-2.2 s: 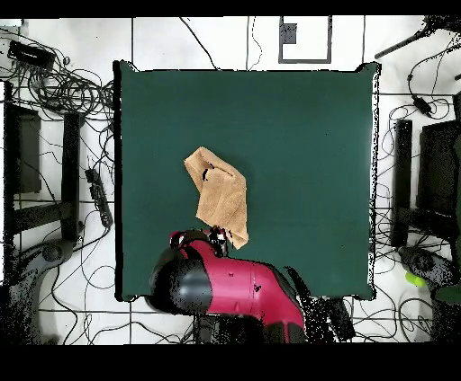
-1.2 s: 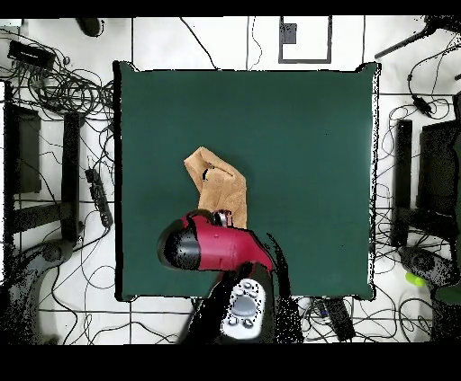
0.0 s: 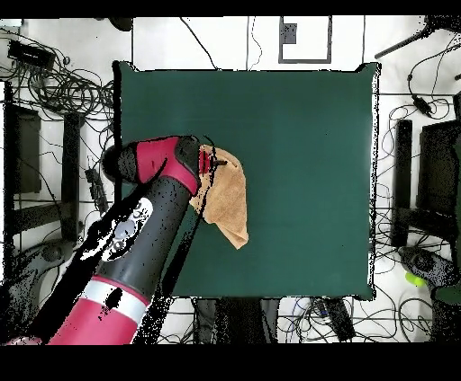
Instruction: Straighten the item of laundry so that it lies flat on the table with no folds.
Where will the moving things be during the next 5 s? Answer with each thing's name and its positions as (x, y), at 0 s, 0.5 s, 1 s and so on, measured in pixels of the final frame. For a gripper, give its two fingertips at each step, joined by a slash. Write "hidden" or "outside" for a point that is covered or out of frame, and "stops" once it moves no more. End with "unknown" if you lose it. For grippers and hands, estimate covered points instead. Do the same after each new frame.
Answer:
tan towel: (219, 193) (219, 193) (219, 193) (219, 193) (219, 193) (219, 193) (219, 192) (231, 188) (257, 181) (281, 173) (277, 174)
gripper: (209, 165)/(221, 165) (215, 148)/(226, 147) (208, 150)/(219, 152) (205, 155)/(216, 157) (207, 155)/(217, 157) (214, 155)/(220, 156) (219, 155)/(219, 155) (224, 152)/(224, 152) (316, 150)/(316, 150) (344, 175)/(356, 178) (324, 161)/(337, 162)

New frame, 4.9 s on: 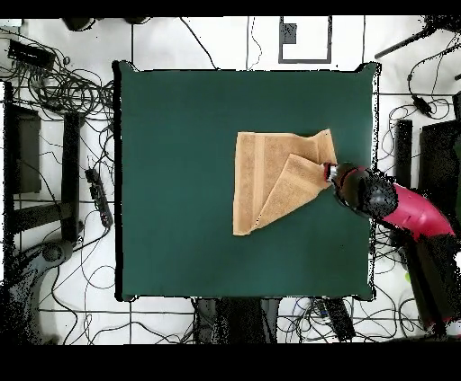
gripper: (326, 162)/(339, 163) (292, 155)/(306, 153) (253, 156)/(266, 149) (254, 149)/(267, 141) (276, 147)/(289, 140) (276, 164)/(288, 159) (274, 180)/(285, 178) (283, 180)/(293, 178) (288, 179)/(299, 178) (284, 173)/(295, 173) (277, 168)/(289, 168)

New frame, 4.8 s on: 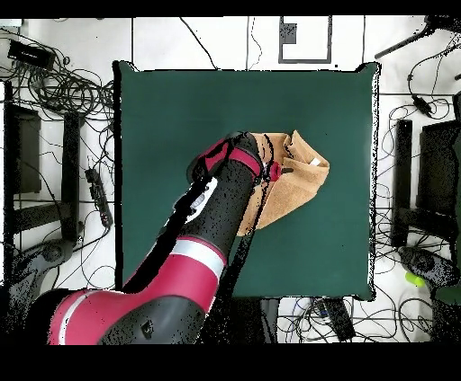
gripper: (279, 169)/(290, 169) (276, 168)/(287, 168) (274, 169)/(285, 169) (275, 169)/(286, 168) (275, 169)/(285, 168) (275, 169)/(285, 168) (279, 166)/(290, 166) (300, 165)/(313, 165) (309, 164)/(321, 165) (308, 165)/(320, 165) (302, 164)/(314, 165)

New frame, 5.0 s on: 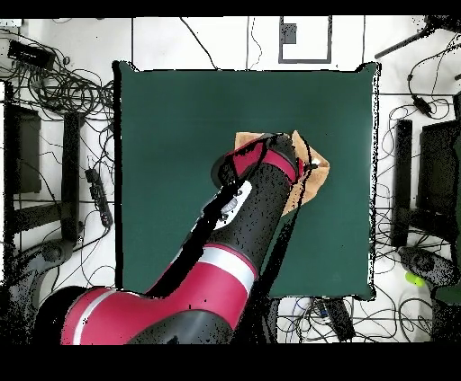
gripper: (302, 164)/(314, 165) (286, 161)/(298, 164) (279, 163)/(291, 166) (278, 171)/(289, 174) stops

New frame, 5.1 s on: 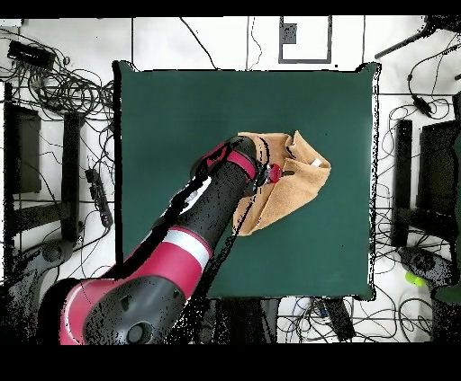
tan towel: (276, 178) (277, 178) (281, 178) (285, 179) (288, 180) (289, 180) (289, 180) (291, 184) (296, 196) (299, 202) (299, 203)
gripper: (281, 171)/(292, 172) (284, 172)/(294, 173) (295, 173)/(305, 173) (307, 175)/(318, 175) (319, 181)/(319, 181) (321, 180)/(321, 180) (321, 180)/(321, 180) (320, 198)/(320, 198) (324, 233)/(324, 233) (323, 255)/(336, 256) (319, 257)/(332, 258)

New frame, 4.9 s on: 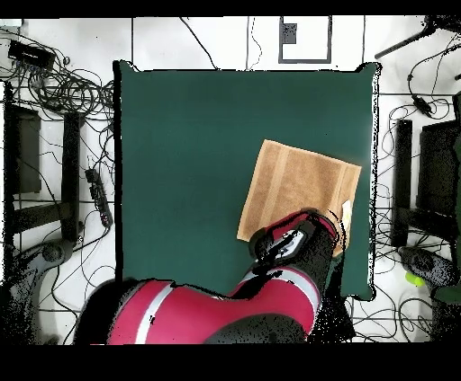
gripper: (321, 258)/(334, 259) (319, 258)/(332, 259) (318, 277)/(332, 278) (316, 268)/(330, 268) (305, 216)/(305, 216) (293, 207)/(293, 207) (297, 203)/(297, 203) (302, 197)/(302, 197) (303, 195)/(303, 195) stops

